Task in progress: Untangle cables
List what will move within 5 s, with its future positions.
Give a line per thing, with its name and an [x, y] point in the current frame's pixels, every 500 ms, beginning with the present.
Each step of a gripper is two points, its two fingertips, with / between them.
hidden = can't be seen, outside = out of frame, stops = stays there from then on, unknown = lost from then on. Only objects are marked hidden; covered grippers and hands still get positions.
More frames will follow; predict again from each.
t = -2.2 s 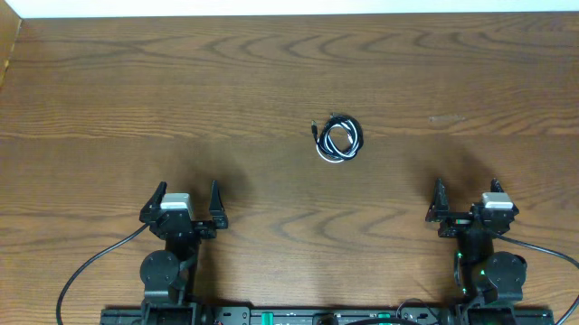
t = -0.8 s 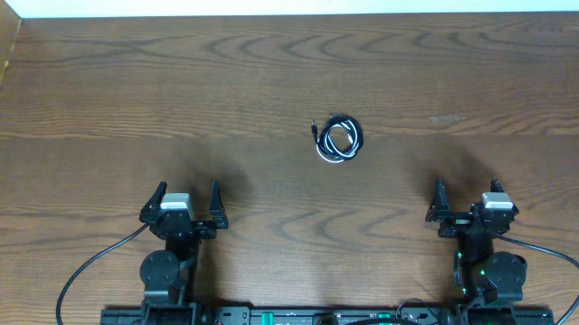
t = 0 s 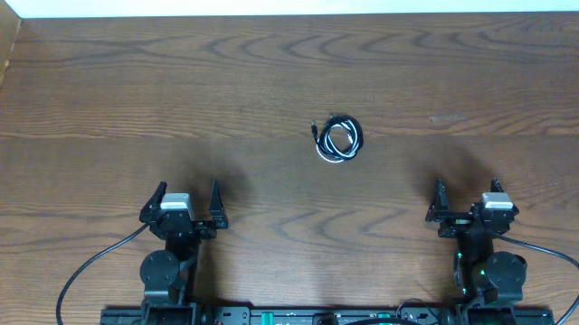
robot's left gripper: [167, 184]/[215, 184] [167, 184]/[215, 184] [162, 184]/[211, 183] [164, 184]/[212, 182] [167, 184]/[216, 183] [167, 184]/[216, 184] [159, 190]/[211, 189] [156, 159]/[210, 160] [153, 122]/[207, 121] [178, 121]/[198, 121] [192, 108]/[239, 113]
robot's right gripper: [438, 181]/[489, 182] [438, 181]/[489, 182] [438, 181]/[489, 182] [438, 181]/[489, 182] [438, 181]/[489, 182] [441, 178]/[493, 179] [453, 190]/[509, 191] [459, 163]/[519, 163] [439, 121]/[493, 117] [442, 123]/[473, 120] [430, 124]/[482, 119]

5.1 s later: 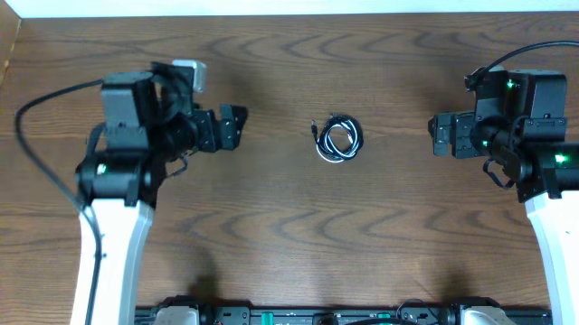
black cable: [340, 136] [340, 136] [340, 136] [340, 136] [340, 136] [346, 140] [346, 132] [345, 125] [348, 126] [355, 133] [361, 140]
white cable: [339, 141] [339, 141] [339, 141] [339, 141] [339, 141] [346, 144] [346, 136] [346, 128] [349, 129] [354, 137] [358, 146]
robot's left gripper: [203, 106]/[247, 112] [286, 107]/[320, 121] [315, 117]/[352, 137] [312, 118]/[350, 133] [314, 129]/[350, 143] [325, 136]/[340, 141] [332, 138]/[334, 138] [337, 106]/[338, 106] [334, 111]/[336, 112] [349, 121]/[351, 121] [358, 126]/[359, 126]
robot's right gripper: [430, 124]/[482, 119] [436, 129]/[489, 128] [466, 133]/[519, 151] [441, 117]/[490, 127] [420, 129]/[464, 135] [419, 133]/[463, 138] [419, 137]/[463, 141] [395, 146]/[433, 147] [375, 143]/[396, 140] [364, 135]/[381, 132] [370, 138]/[383, 137]

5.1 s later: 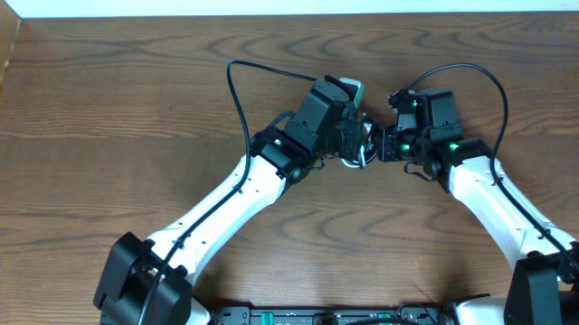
black cable: [362, 142] [389, 164] [397, 160] [374, 152] [363, 149] [363, 150] [365, 150] [346, 158] [348, 152] [354, 146] [349, 147]
white cable: [359, 147] [389, 168] [400, 163] [377, 156] [367, 154] [367, 153] [370, 153] [351, 162] [353, 158] [359, 152] [350, 155]
robot's left gripper: [359, 127]/[361, 127] [348, 125]/[350, 125] [297, 110]/[325, 117] [304, 124]/[336, 132] [318, 132]/[348, 140] [324, 136]/[350, 144] [337, 141]/[362, 153] [349, 148]/[350, 149] [356, 140]/[358, 141] [370, 126]/[372, 127] [371, 111]/[372, 112]
robot's right gripper: [375, 138]/[376, 138] [416, 162]/[416, 162] [427, 156]/[427, 156] [387, 145]/[387, 145] [376, 140]/[376, 140] [372, 139]/[372, 139] [370, 138]/[370, 138] [374, 136]/[374, 136] [378, 147]/[390, 145] [369, 152]/[389, 152] [383, 151]/[383, 151]

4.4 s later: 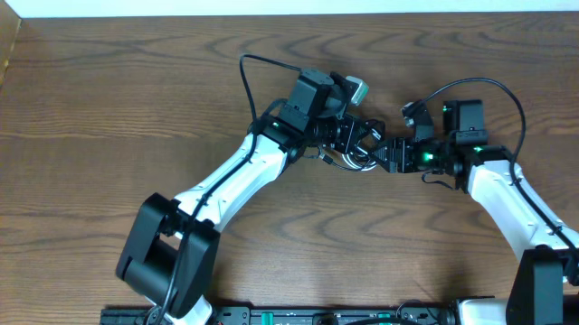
black cable: [355, 145] [350, 146] [341, 147] [318, 143] [328, 140] [334, 137] [321, 135] [316, 131] [318, 138] [316, 138] [316, 132]
white cable: [361, 152] [352, 155] [340, 156] [318, 148] [325, 143] [329, 137] [321, 134] [317, 133] [318, 139] [315, 141] [317, 134]
robot's left gripper: [369, 128]/[370, 129] [371, 112]/[372, 112] [368, 115]/[369, 116] [352, 111]/[354, 112] [362, 110]/[363, 110] [365, 109]/[366, 110] [343, 95]/[344, 95] [334, 99]/[335, 99] [332, 104]/[334, 105] [332, 104]/[334, 105] [335, 96]/[337, 96]
robot's right gripper: [370, 152]/[387, 151] [381, 151]/[383, 151] [360, 146]/[384, 148] [345, 150]/[366, 146] [330, 150]/[353, 140] [335, 145]/[356, 139] [362, 143]/[362, 143] [334, 142]/[358, 132] [347, 111]/[374, 113] [328, 115]/[355, 122] [338, 136]/[341, 137]

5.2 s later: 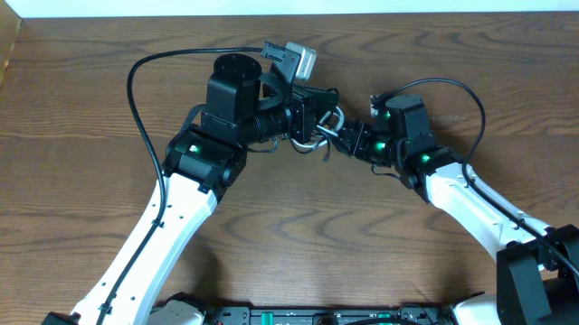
black cable: [317, 128] [305, 141] [301, 146] [301, 152] [297, 147] [301, 130] [313, 109] [304, 94] [285, 99] [288, 114] [297, 131]
white cable: [318, 129] [304, 144] [300, 150] [300, 154] [300, 150] [307, 144] [334, 133] [359, 129] [406, 152] [432, 170] [444, 185]
robot's left gripper: [335, 96]/[336, 96] [333, 101]/[335, 102] [333, 104]/[334, 104] [332, 103]/[334, 104] [337, 87]/[338, 88] [339, 76]/[340, 77] [308, 63]/[310, 63] [249, 49]/[250, 49] [179, 41]/[180, 41] [167, 40]/[169, 40] [133, 49]/[135, 49]
robot's right gripper: [326, 132]/[349, 142] [317, 117]/[339, 118] [319, 113]/[341, 118] [314, 115]/[328, 122] [313, 122]/[325, 132] [316, 130]/[316, 130] [362, 139]/[362, 139] [424, 158]/[424, 158] [490, 176]/[490, 176] [510, 188]/[510, 188] [538, 205]/[538, 205]

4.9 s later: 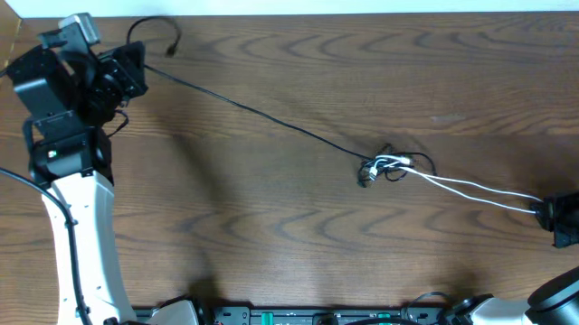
black cable: [294, 127] [308, 146] [327, 172] [329, 177] [334, 183] [337, 183] [338, 185] [334, 178] [324, 171] [323, 152] [327, 147]
white cable: [448, 184] [430, 190] [396, 190] [391, 194] [382, 190] [377, 196] [379, 201] [375, 202] [351, 201] [352, 179] [364, 174]
robot's left gripper: [137, 46]/[138, 45] [151, 58]/[153, 57] [216, 72]/[218, 72] [256, 97]/[257, 97] [275, 117]/[277, 118] [296, 127]/[298, 128] [298, 129]/[301, 131] [297, 129]/[302, 131] [298, 133]/[303, 136] [295, 133]/[308, 139] [319, 120]/[331, 127]
robot's right gripper: [537, 205]/[537, 205] [507, 176]/[507, 176] [425, 151]/[425, 151] [422, 166]/[435, 173] [405, 143]/[427, 152] [363, 162]/[383, 154] [371, 168]/[405, 168] [367, 172]/[398, 178] [364, 177]/[364, 177] [366, 141]/[366, 141] [368, 137]/[368, 137]

